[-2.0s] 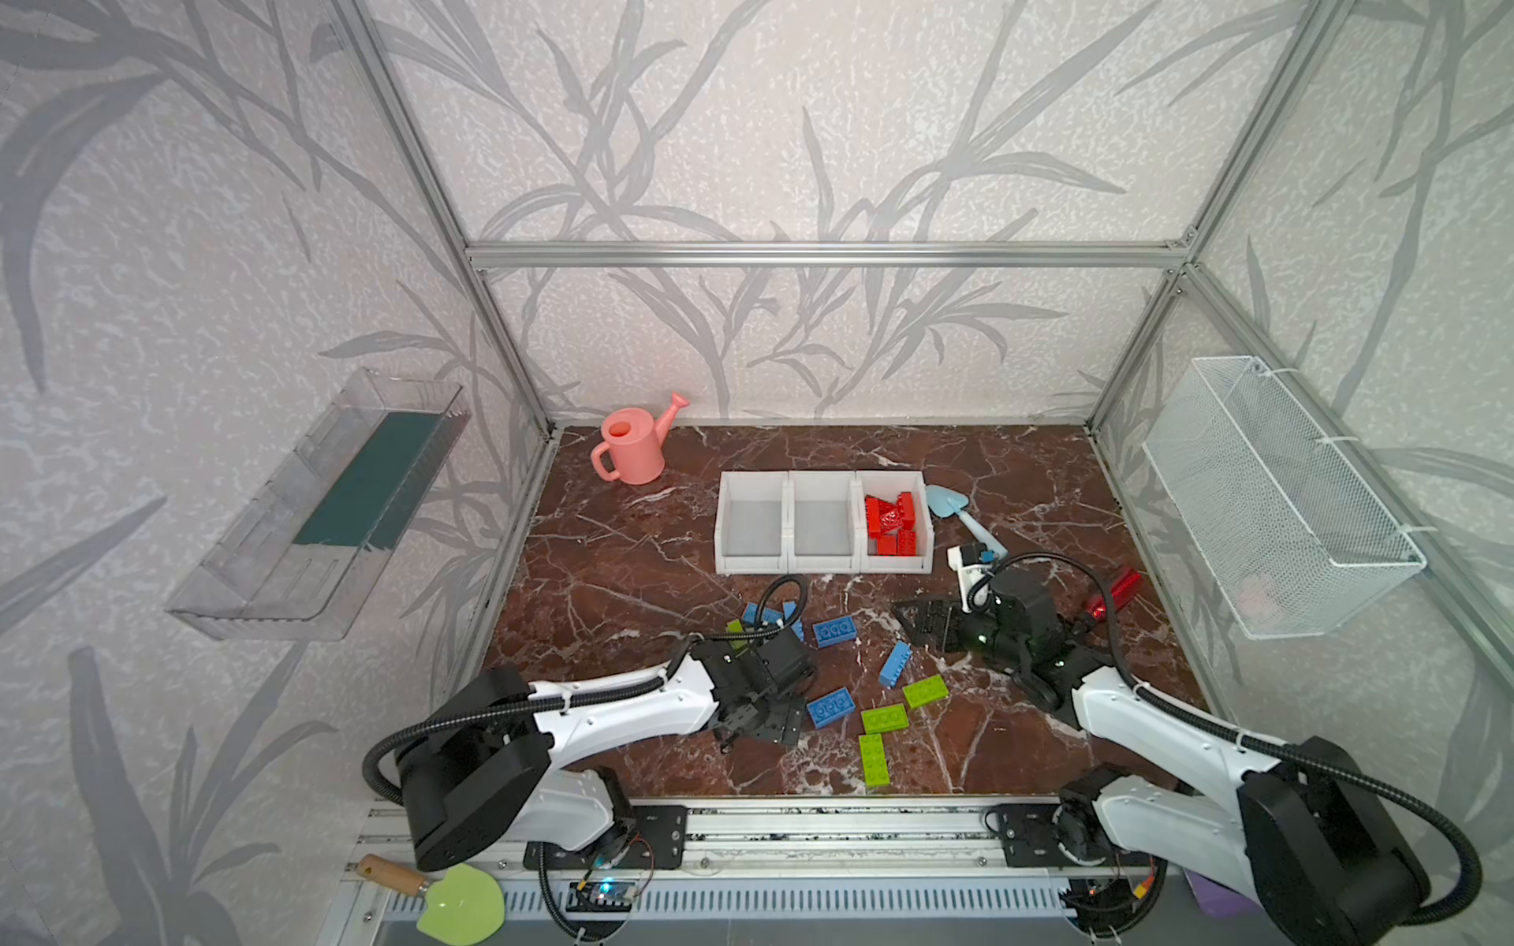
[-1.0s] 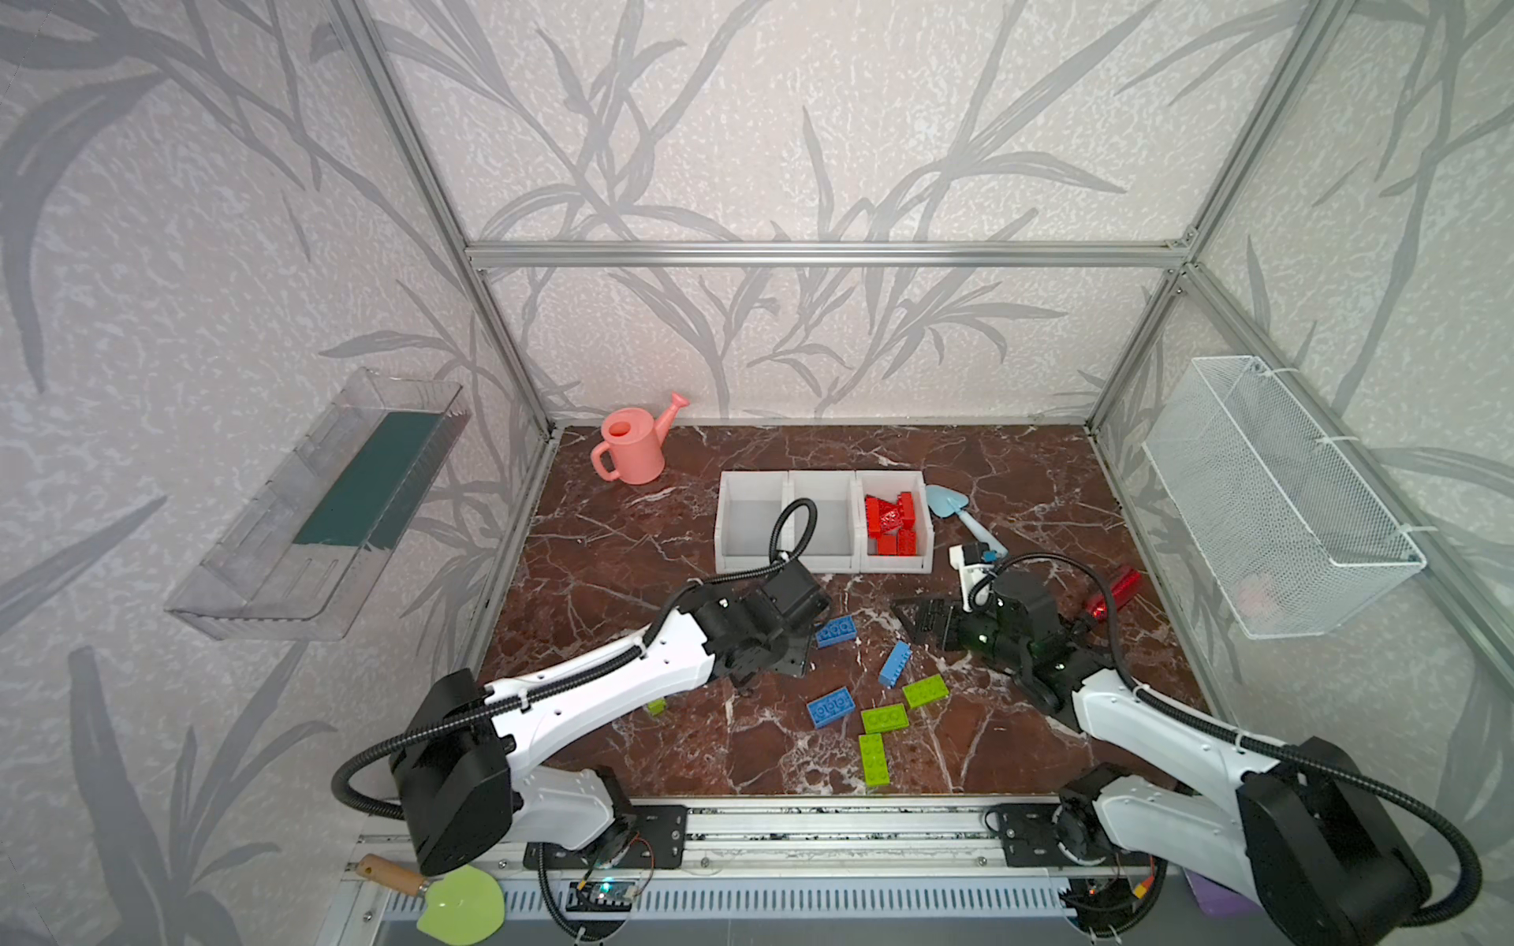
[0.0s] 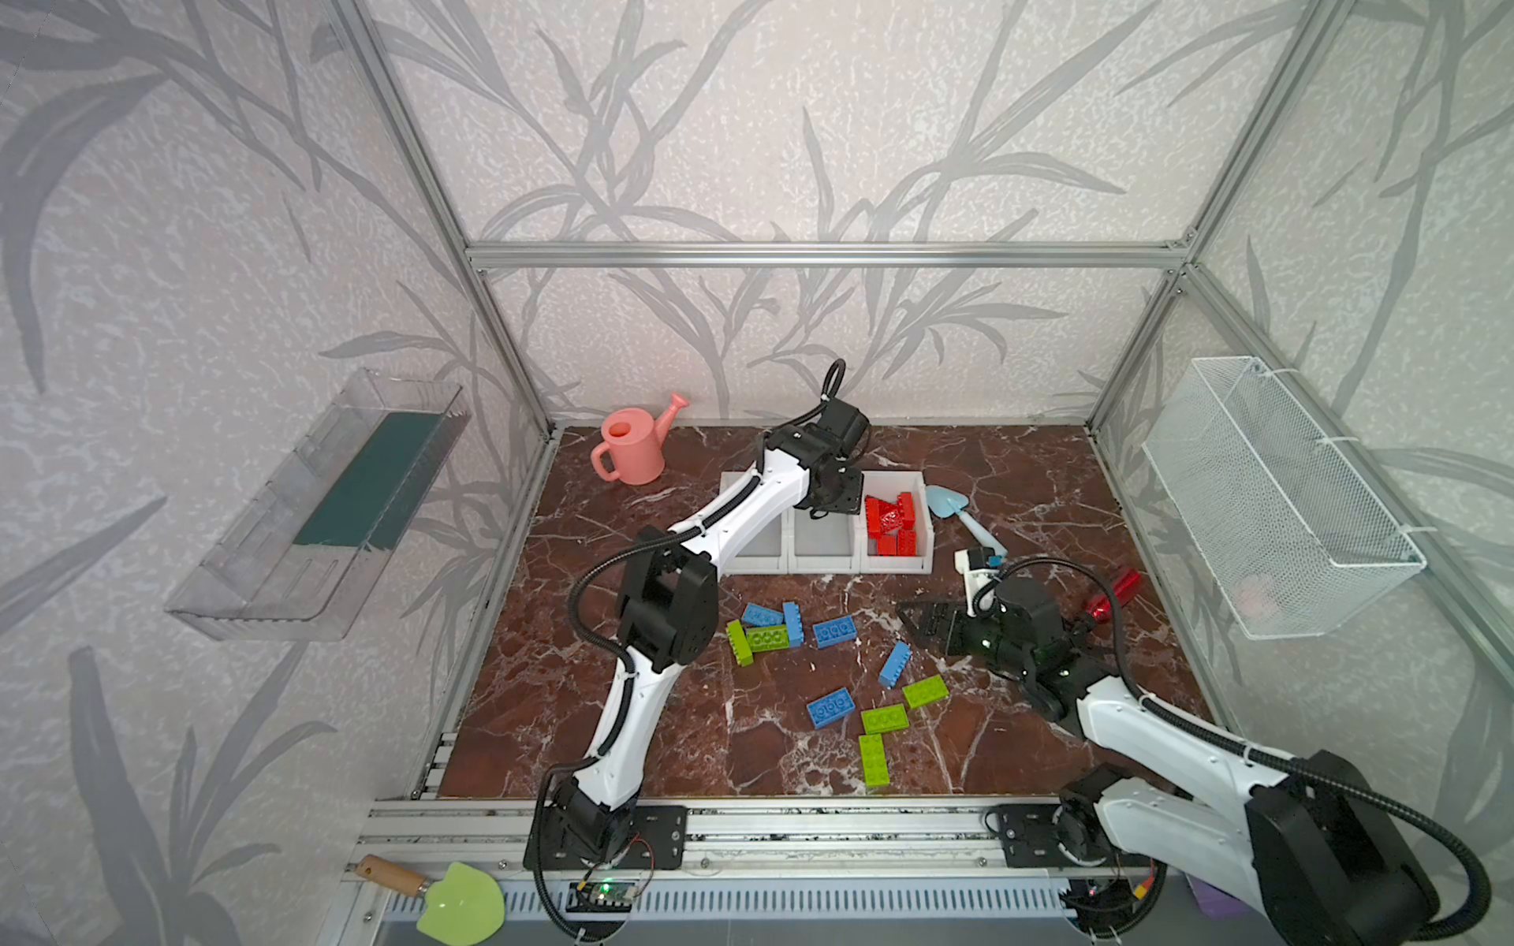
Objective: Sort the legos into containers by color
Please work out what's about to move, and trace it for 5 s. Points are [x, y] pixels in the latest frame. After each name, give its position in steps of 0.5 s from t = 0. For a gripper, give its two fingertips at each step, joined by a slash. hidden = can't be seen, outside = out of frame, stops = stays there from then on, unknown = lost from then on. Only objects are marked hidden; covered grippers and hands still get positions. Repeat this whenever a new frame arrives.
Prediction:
blue lego brick: [894, 662] [894, 662] [894, 662] [894, 662] [894, 662] [891, 669] [883, 659] [849, 573] [832, 542] [810, 537] [807, 539]
robot's left gripper: [821, 498]/[854, 502] [813, 500]/[855, 504] [783, 499]/[833, 501] [729, 569]/[782, 568] [699, 613]/[752, 611] [697, 626]/[749, 624] [696, 632]/[748, 629] [695, 671]/[748, 666] [707, 679]/[758, 675] [718, 684]/[768, 686] [750, 690]/[798, 707]
robot's right gripper: [897, 608]/[936, 608] [898, 611]/[938, 611] [897, 608]/[938, 609] [870, 647]/[916, 640] [868, 659]/[912, 659] [864, 654]/[887, 654] [868, 649]/[879, 649] [838, 559]/[848, 559] [815, 514]/[826, 514] [808, 506]/[837, 507] [851, 503]/[883, 503]

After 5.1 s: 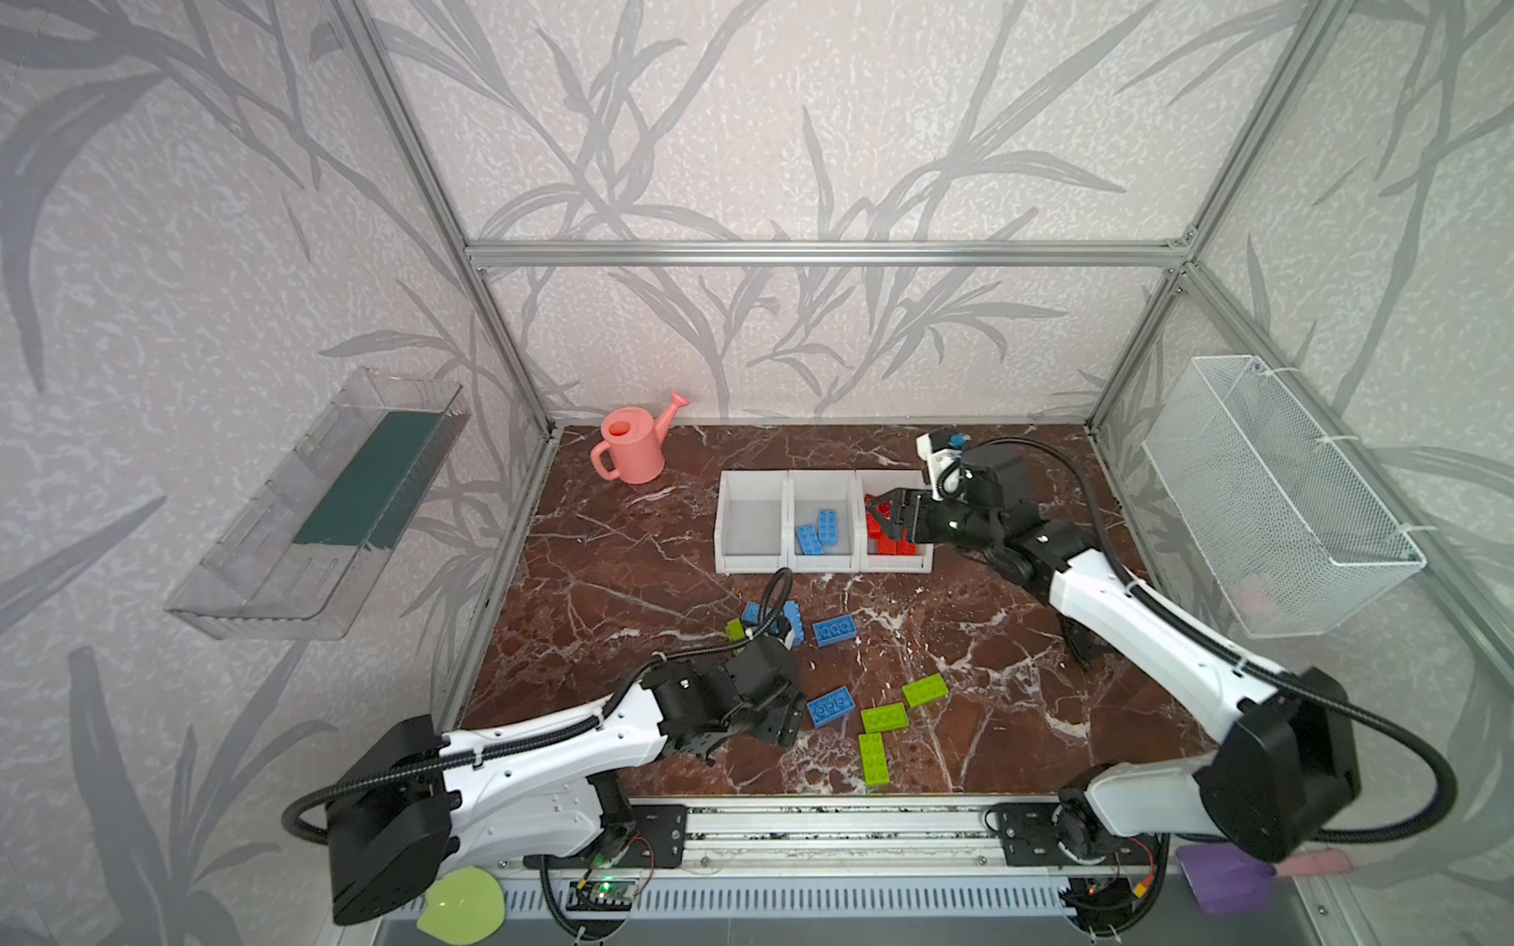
blue lego brick: [830, 707] [830, 707] hidden hidden hidden hidden hidden [835, 542] stops
robot's left gripper: [756, 692]/[803, 712] [779, 699]/[822, 731] [806, 700]/[839, 729] [819, 707]/[835, 721] [832, 662]/[847, 674] [826, 557]/[843, 563] [819, 526]/[837, 529] [809, 519]/[845, 523] [761, 521]/[809, 518] [698, 598]/[754, 591] [685, 621]/[739, 613]
robot's right gripper: [866, 506]/[898, 506] [916, 585]/[949, 588] [917, 585]/[949, 588] [917, 587]/[949, 590] [916, 588]/[948, 592] [914, 592]/[945, 596] [914, 591]/[944, 596] [899, 606]/[936, 607] [853, 619]/[903, 603] [821, 630]/[873, 612] [810, 640]/[862, 621]

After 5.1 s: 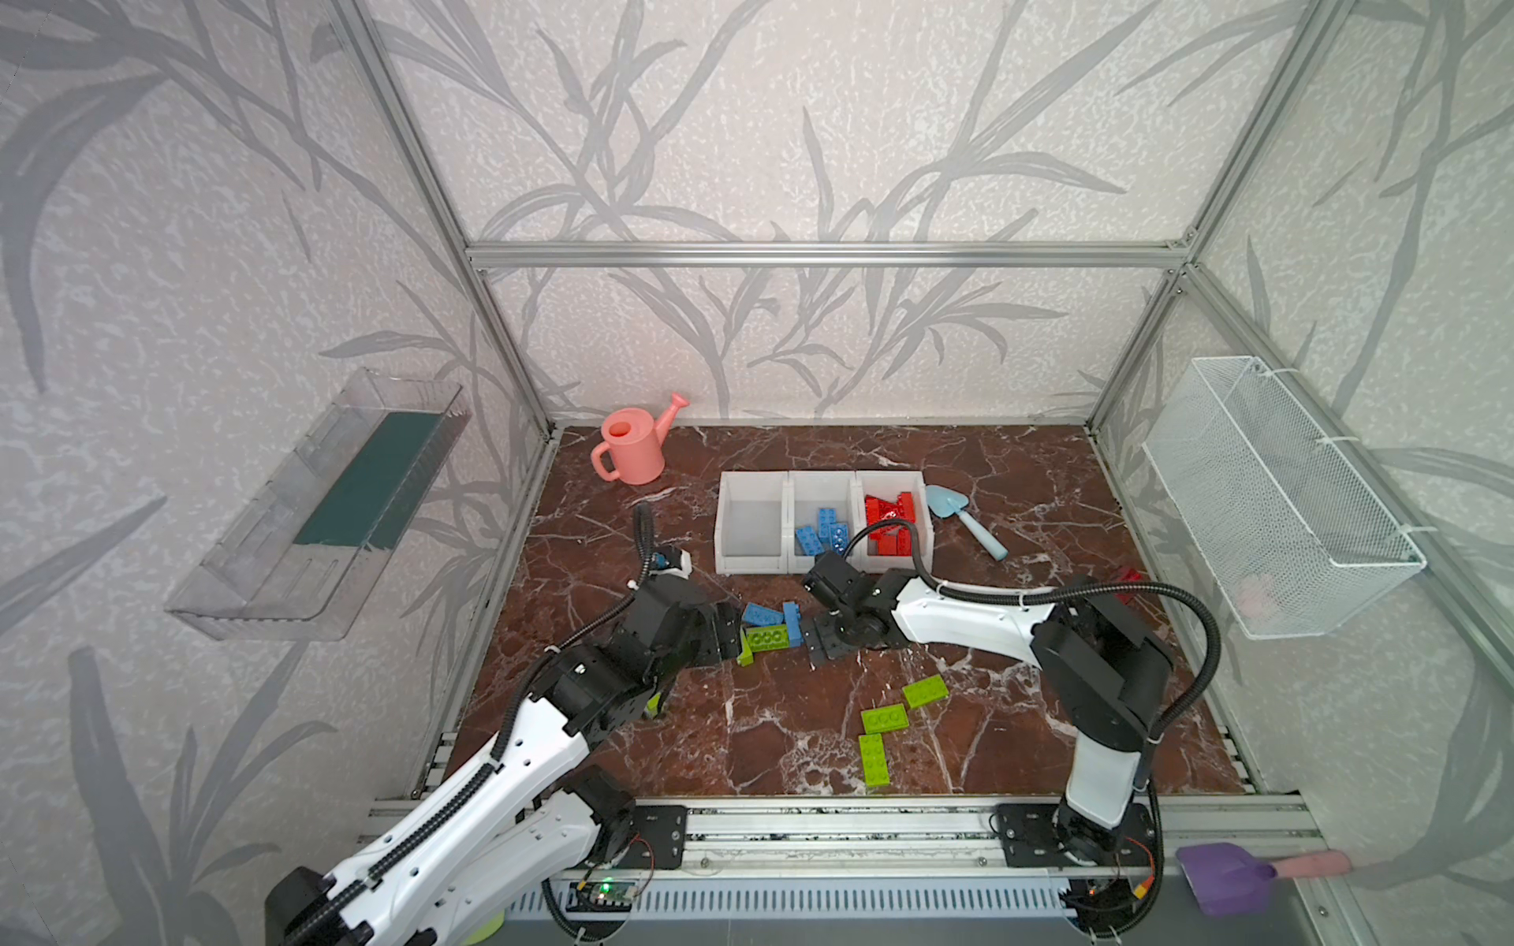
blue lego brick: [792, 622] [792, 622] [792, 622] [792, 622] [792, 622] [792, 622] [792, 622] [792, 622] [797, 624] [803, 614] [809, 596]
robot's left gripper: [684, 623]/[739, 614] [684, 623]/[738, 615] [683, 633]/[736, 624] [687, 642]/[739, 633] [689, 649]/[741, 640] [699, 641]/[747, 633] [732, 615]/[777, 611] [762, 613]/[804, 610] [782, 622]/[815, 621] [800, 617]/[812, 617] [812, 587]/[822, 588]
robot's right gripper: [812, 643]/[863, 624] [822, 643]/[854, 630] [815, 615]/[848, 602] [798, 543]/[831, 534] [798, 517]/[837, 511] [804, 515]/[845, 507] [864, 570]/[905, 561] [904, 625]/[943, 619] stops

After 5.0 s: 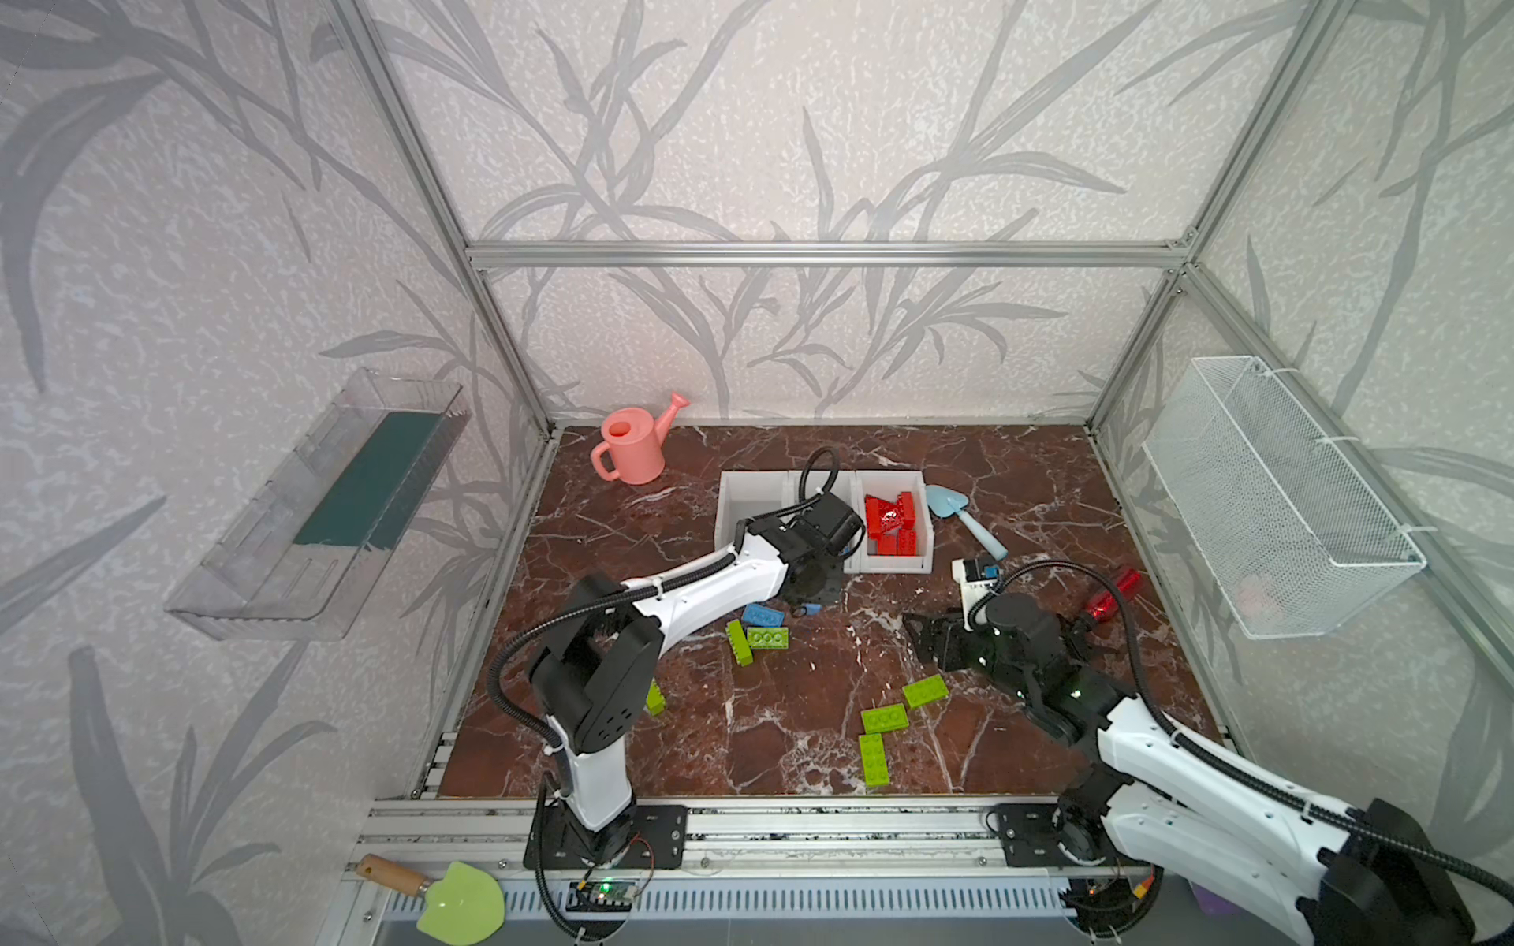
blue lego brick: [809, 596] [745, 596] [738, 587] hidden hidden hidden hidden hidden hidden hidden hidden
robot's left gripper: [812, 587]/[822, 588] [825, 520]/[835, 521] [743, 565]/[787, 564] [712, 588]/[764, 583] [713, 590]/[760, 584] [724, 590]/[756, 586] [722, 571]/[756, 567] [781, 504]/[815, 504] [813, 492]/[845, 493] [809, 494]/[849, 495] [763, 504]/[817, 502]
robot's right gripper: [905, 617]/[945, 611] [905, 617]/[945, 611] [900, 619]/[940, 613] [897, 619]/[938, 612] [897, 619]/[938, 612] [897, 620]/[938, 613] [897, 619]/[938, 612] [897, 619]/[938, 612] [898, 620]/[938, 613] [899, 620]/[940, 613] [856, 611]/[901, 598]

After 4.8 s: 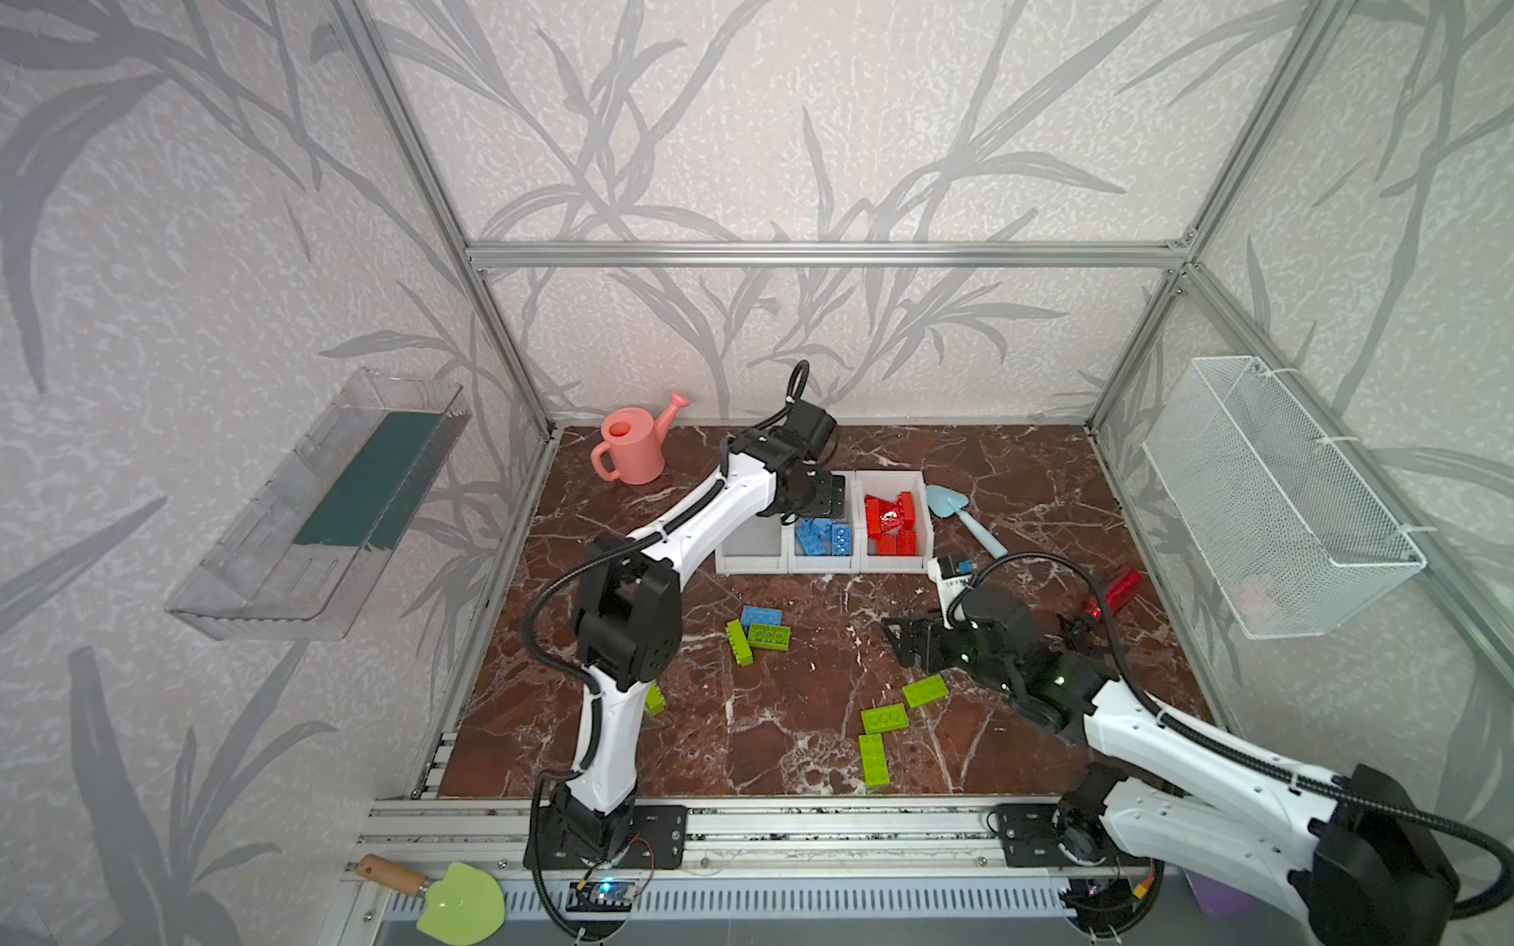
blue lego brick: [762, 617] [762, 617] hidden hidden hidden hidden hidden hidden hidden [804, 501] [804, 501]
robot's left gripper: [786, 505]/[837, 506] [705, 543]/[763, 536] [637, 596]/[699, 589] [627, 611]/[690, 606] [626, 613]/[688, 609] [626, 613]/[688, 609] [628, 613]/[690, 609] [634, 614]/[696, 610] [640, 615]/[701, 612] [646, 617]/[707, 615] [701, 644]/[751, 645]
robot's right gripper: [885, 624]/[927, 614] [799, 608]/[847, 588] [756, 609]/[810, 597] [739, 600]/[795, 603] [737, 609]/[789, 612] [747, 610]/[782, 611] [748, 586]/[784, 582] [797, 507]/[833, 503] [800, 487]/[836, 482] [799, 497]/[843, 489] [839, 541]/[884, 531]

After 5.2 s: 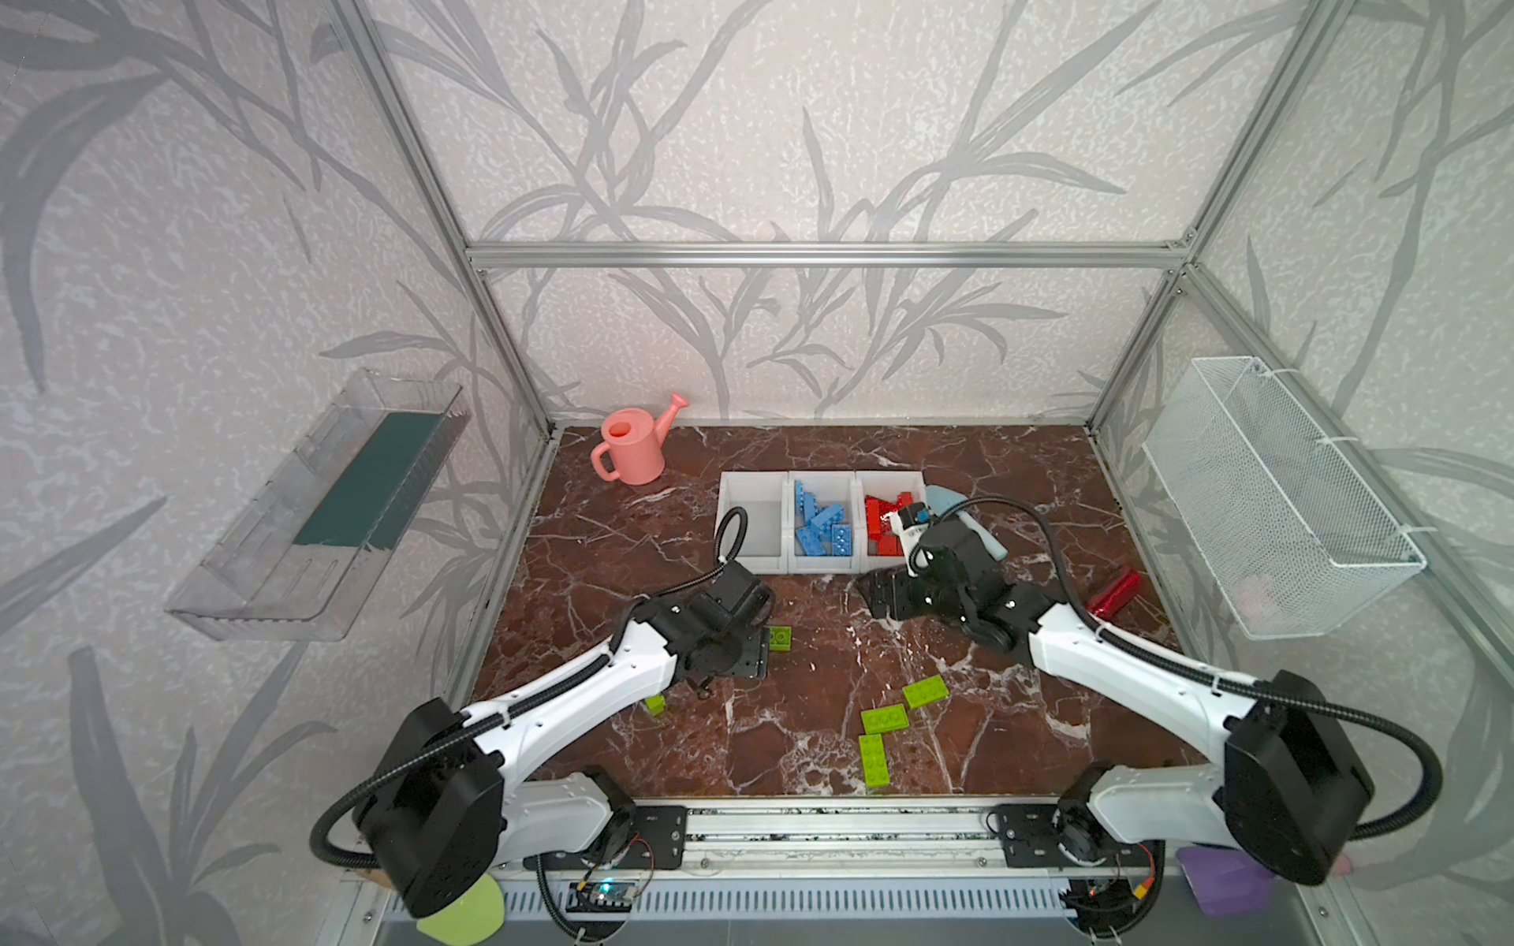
robot's left gripper: [717, 652]/[762, 654] [730, 670]/[759, 671] [743, 657]/[755, 657] [749, 575]/[762, 574] [749, 518]/[760, 517] [734, 513]/[768, 508] [697, 508]/[741, 497] [642, 567]/[692, 556] [617, 596]/[670, 584] [618, 599]/[671, 588] [584, 605]/[652, 586]
robot's right gripper: [857, 580]/[900, 569] [875, 611]/[916, 600] [869, 611]/[909, 600] [864, 616]/[902, 605] [862, 617]/[900, 606] [854, 627]/[896, 608] [801, 657]/[831, 615] [777, 668]/[799, 621] [776, 662]/[792, 628] [779, 650]/[785, 636] [749, 590]/[759, 577]

